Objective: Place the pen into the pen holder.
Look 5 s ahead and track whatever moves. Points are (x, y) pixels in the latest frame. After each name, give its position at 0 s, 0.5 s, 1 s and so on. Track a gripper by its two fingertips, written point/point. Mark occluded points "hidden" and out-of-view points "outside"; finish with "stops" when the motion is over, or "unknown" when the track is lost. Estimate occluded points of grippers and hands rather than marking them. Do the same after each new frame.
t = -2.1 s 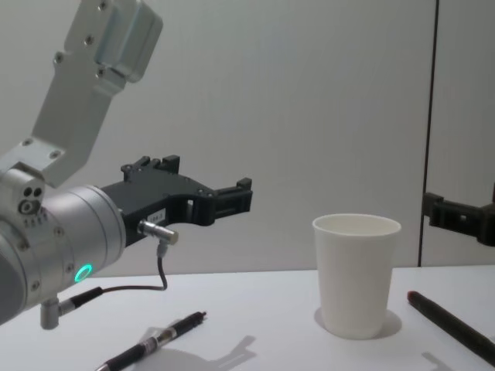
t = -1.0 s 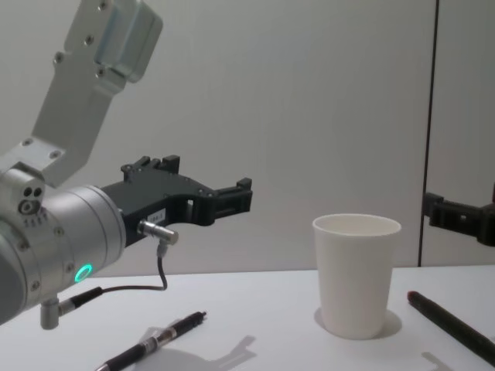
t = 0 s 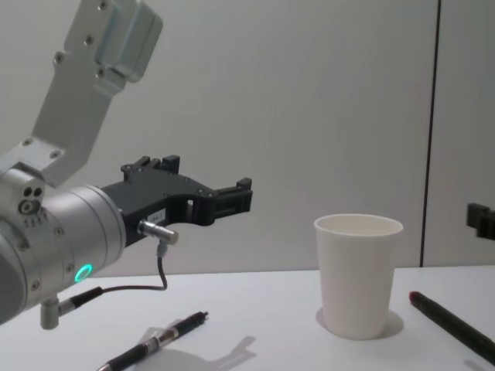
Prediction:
right gripper: (472, 218)/(493, 202) outside outside (483, 233)/(493, 221) (472, 248)/(493, 235) (452, 272)/(493, 258) (433, 292)/(489, 279) (413, 312)/(468, 299) (404, 322)/(461, 308) stops

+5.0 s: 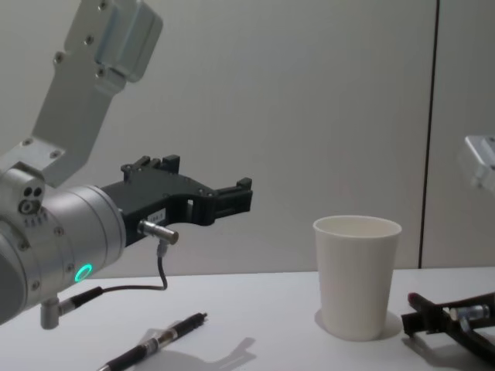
black marker with red ends: (456, 328) (455, 329) (455, 330) (453, 330) (451, 330) (449, 322) (449, 309) (449, 296) (455, 243) (463, 178) (444, 105)
right gripper: (405, 325)/(460, 311) (410, 324)/(460, 312) (415, 323)/(456, 312) (420, 322)/(451, 314) (426, 322)/(446, 316) (429, 315)/(445, 309) (430, 302)/(446, 297) (431, 289)/(447, 285) (440, 238)/(456, 233) (451, 173)/(467, 169) (430, 100)/(447, 95)

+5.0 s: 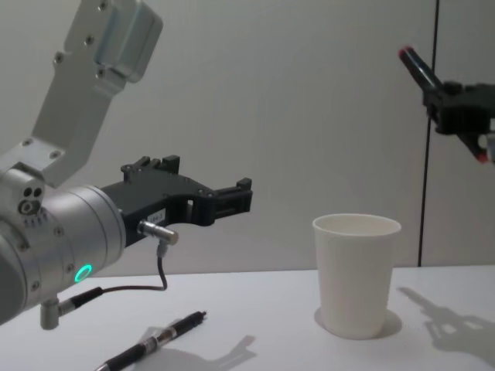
black marker with red ends: (444, 105) (405, 96) (372, 113) (355, 130) (348, 143) (336, 156) (323, 169) (325, 230) hidden hidden (361, 258)
white paper cup: (356, 275) (356, 275) (356, 275) (356, 275) (356, 275) (356, 275) (356, 275) (344, 269) (343, 275) stops
right gripper: (430, 100)/(447, 95) (393, 93)/(410, 87) (360, 111)/(377, 104) (344, 129)/(361, 123) (337, 142)/(354, 135) (324, 154)/(341, 148) (310, 166)/(327, 160) (297, 175)/(327, 162) (284, 182)/(336, 159) (299, 159)/(357, 137) (314, 136)/(378, 114)

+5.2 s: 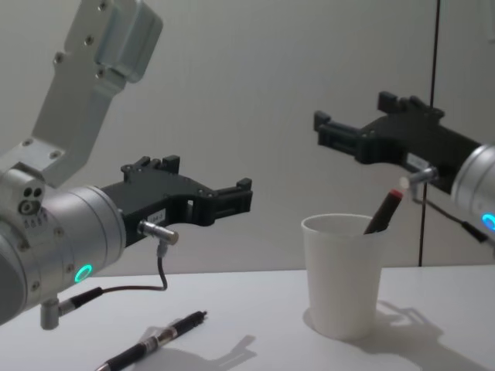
left gripper: (246, 194)/(173, 169) (246, 194)/(173, 169) (246, 194)/(173, 169) (246, 194)/(173, 169) (246, 194)/(173, 169) (246, 194)/(173, 169) (244, 200)/(172, 175) (227, 221)/(156, 194) (206, 245)/(137, 217) (194, 275)/(128, 246) (184, 305)/(121, 278)
right gripper: (320, 127)/(386, 105) (378, 134)/(447, 116) (426, 145)/(493, 129) (432, 172)/(493, 157) (428, 208)/(493, 192) stops

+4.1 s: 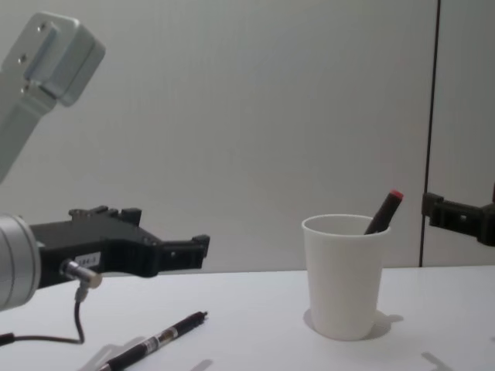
left gripper: (202, 250)/(133, 221) (192, 281)/(126, 253) (183, 311)/(120, 284) (174, 337)/(114, 311) (173, 348)/(112, 322) (171, 353)/(110, 329) (169, 355)/(108, 331) (169, 356)/(108, 333) (173, 356)/(112, 333) (176, 356)/(114, 333) (179, 359)/(117, 338)

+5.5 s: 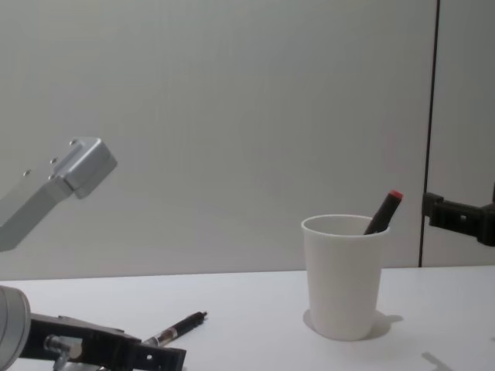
black and silver ballpoint pen: (151, 344) (151, 344) (151, 344) (151, 344) (153, 344) (151, 333) (146, 302) (138, 235) (161, 176) (223, 133) (283, 112)
left gripper: (179, 361)/(118, 339) (177, 359)/(118, 338) (173, 357)/(121, 339) (161, 352)/(132, 342) (152, 347)/(141, 342) (151, 335)/(139, 331) (145, 303)/(134, 299) (137, 238)/(125, 234) (158, 180)/(146, 178) (218, 139)/(206, 138) (275, 119)/(263, 118)

